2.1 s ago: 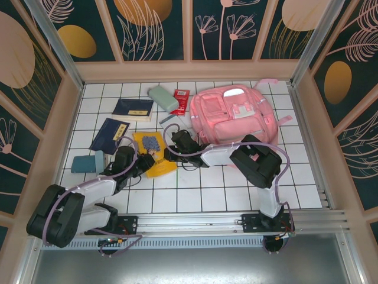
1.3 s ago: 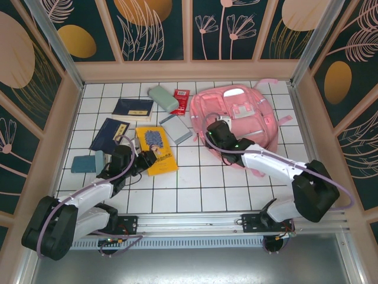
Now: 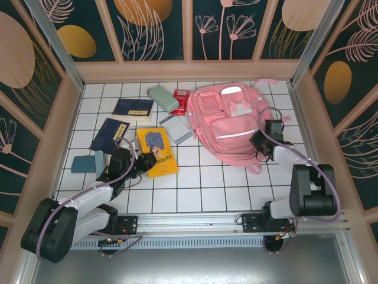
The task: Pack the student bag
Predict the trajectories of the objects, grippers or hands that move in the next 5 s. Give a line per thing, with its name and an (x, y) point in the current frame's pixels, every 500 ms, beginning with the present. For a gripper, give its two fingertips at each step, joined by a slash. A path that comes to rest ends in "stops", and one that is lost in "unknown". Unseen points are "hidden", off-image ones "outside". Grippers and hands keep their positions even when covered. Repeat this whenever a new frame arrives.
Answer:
yellow book: (157, 152) (165, 155) (174, 159) (191, 155) (209, 151) (223, 146) (221, 141) (216, 138) (214, 137) (213, 138) (204, 136)
pink backpack: (231, 123) (225, 123) (218, 123) (222, 117) (227, 111) (232, 108) (236, 111) (235, 107) (235, 105) (235, 105) (229, 111)
mint green case: (164, 99) (162, 98) (161, 97) (159, 96) (158, 95) stops
red packet: (180, 102) (178, 102) (175, 101) (173, 100) (171, 99) stops
grey and white calculator: (176, 129) (174, 128) (171, 128) (170, 128) stops
robot's left gripper: (155, 158)/(157, 157) (160, 158)/(162, 157) (170, 165)/(172, 164) (183, 169)/(184, 168) (209, 162)/(210, 160) (219, 151)/(220, 149) (217, 144)/(219, 143) (214, 143)/(215, 142) (210, 142)/(212, 141) (209, 143)/(211, 142) (202, 141)/(204, 140)
robot's right gripper: (255, 139)/(256, 140) (242, 127)/(242, 127) (237, 112)/(237, 112) (231, 106)/(231, 107) (228, 103)/(228, 103) (230, 100)/(230, 100) (224, 103)/(225, 104) (230, 119)/(242, 122) (225, 128)/(238, 126) (226, 129)/(232, 127) (213, 126)/(213, 126)

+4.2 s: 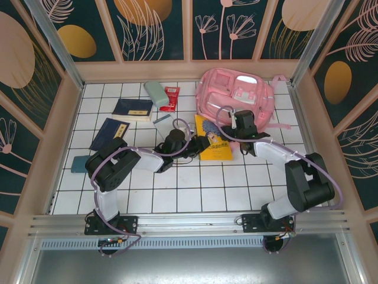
yellow book: (214, 138) (213, 138) (198, 135) (196, 131) (201, 124) (209, 121) (222, 125) (224, 130) (223, 129) hidden hidden
pink backpack: (235, 105) (235, 105) (225, 115) (220, 120) (216, 124) (217, 125) (220, 123) (223, 124) (225, 124) (227, 123) (228, 122)
robot's left gripper: (210, 143)/(211, 141) (209, 142)/(210, 141) (196, 140)/(197, 139) (192, 135)/(193, 134) (204, 126)/(205, 125) (213, 117)/(215, 116) (213, 117)/(218, 109) (197, 123)/(206, 113) (188, 133)/(200, 125) (151, 133)/(165, 123) (131, 130)/(143, 120)
robot's right gripper: (224, 130)/(237, 127) (226, 128)/(226, 128) (201, 126)/(201, 126) (194, 120)/(194, 120) (201, 111)/(201, 111) (203, 113)/(204, 113) (209, 110)/(209, 110) (214, 110)/(214, 110) (216, 111)/(216, 111) (217, 133)/(217, 133) (204, 134)/(213, 134)

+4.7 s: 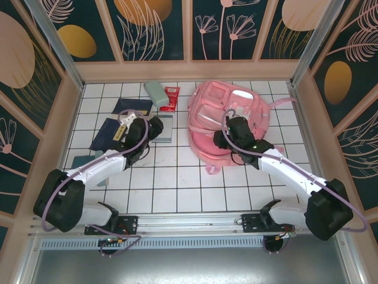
thick navy book with yellow label: (133, 109) (133, 109) (132, 109) (133, 110) (134, 111) (135, 113) (136, 114) (136, 114) (136, 114) (136, 124) (135, 137)
thin navy book with yellow label: (110, 136) (110, 136) (109, 136) (109, 136) (109, 136) (109, 136) (109, 135) (108, 135) (107, 134) (103, 138) (98, 144)
grey and white calculator: (162, 128) (162, 128) (162, 128) (162, 128) (162, 129) (162, 129) (164, 129) (167, 128) (170, 127) (171, 133) (172, 141)
robot's left gripper: (142, 132)/(156, 121) (129, 128)/(138, 119) (135, 124)/(141, 114) (139, 117)/(140, 115) (134, 131)/(135, 131) (134, 146)/(137, 143) (157, 135)/(158, 134) (151, 115)/(152, 114) (145, 109)/(145, 108) (143, 126)/(143, 126) (145, 141)/(145, 141)
robot's right gripper: (217, 135)/(223, 136) (194, 130)/(203, 129) (189, 131)/(198, 130) (190, 132)/(198, 131) (186, 134)/(195, 133) (176, 141)/(185, 139) (176, 140)/(185, 138) (177, 139)/(186, 137) (181, 139)/(190, 137) (181, 139)/(189, 137) (172, 146)/(180, 144)

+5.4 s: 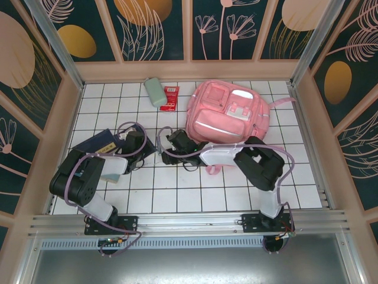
thick navy book with yellow label: (135, 142) (136, 146) (138, 152) (138, 153) (137, 148) (141, 149) (150, 133) (157, 127) stops
grey and white calculator: (172, 144) (171, 133) (171, 125) stops
robot's left gripper: (146, 145)/(146, 145) (147, 146)/(147, 146) (138, 159)/(144, 156) (124, 169)/(129, 164) (128, 164)/(130, 162) (131, 164)/(137, 158) (143, 151)/(148, 144) (151, 140)/(153, 137) (150, 140)/(154, 135) (152, 138)/(154, 136) (152, 137)/(152, 136)
robot's right gripper: (165, 157)/(172, 155) (164, 140)/(171, 139) (160, 145)/(168, 144) (151, 150)/(158, 149) (144, 151)/(151, 151) (150, 156)/(151, 156) (160, 138)/(161, 138) (165, 136)/(165, 137) (164, 136)/(165, 136) (165, 136)/(166, 137) (176, 135)/(182, 136)

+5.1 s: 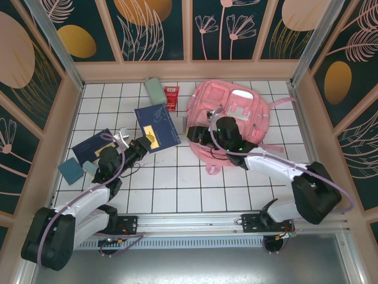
thick navy book with yellow label: (158, 128) (159, 130) (161, 132) (170, 136) (190, 138) (209, 128) (225, 123) (228, 126) (229, 128) hidden hidden
robot's left gripper: (152, 138)/(152, 137) (153, 139)/(153, 139) (154, 141)/(155, 140) (163, 148)/(164, 147) (183, 144)/(184, 143) (204, 131)/(205, 130) (221, 126)/(224, 121) (224, 132)/(230, 123) (216, 140)/(226, 130) (190, 138)/(202, 127) (136, 141)/(150, 127)
robot's right gripper: (187, 131)/(195, 131) (205, 149)/(217, 146) (209, 146)/(218, 142) (215, 130)/(215, 130) (213, 115)/(214, 115) (215, 113)/(215, 113) (215, 112)/(215, 112) (217, 110)/(217, 110) (217, 110)/(218, 110) (215, 116)/(215, 116) (207, 131)/(208, 131)

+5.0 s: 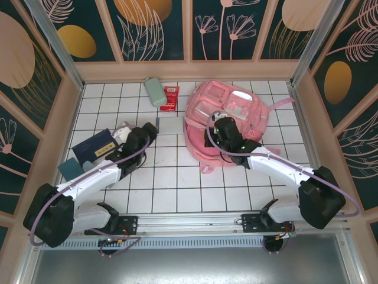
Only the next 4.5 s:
thin navy book with yellow label: (96, 147) (96, 147) (112, 145) (129, 142) (136, 149) (142, 157) (145, 162) stops
robot's left gripper: (135, 141)/(149, 127) (108, 149)/(120, 133) (108, 144)/(120, 129) (137, 140)/(148, 126) (158, 157)/(169, 145) (143, 169)/(154, 155) (136, 180)/(146, 165) (135, 179)/(146, 166) (135, 178)/(142, 171) (135, 174)/(139, 170)
robot's right gripper: (207, 131)/(208, 131) (206, 132)/(206, 132) (202, 133)/(206, 133) (197, 135)/(205, 134) (190, 136)/(198, 135) (168, 138)/(175, 136) (154, 148)/(159, 146) (154, 154)/(158, 153) (154, 158)/(159, 156) (155, 157)/(159, 156)

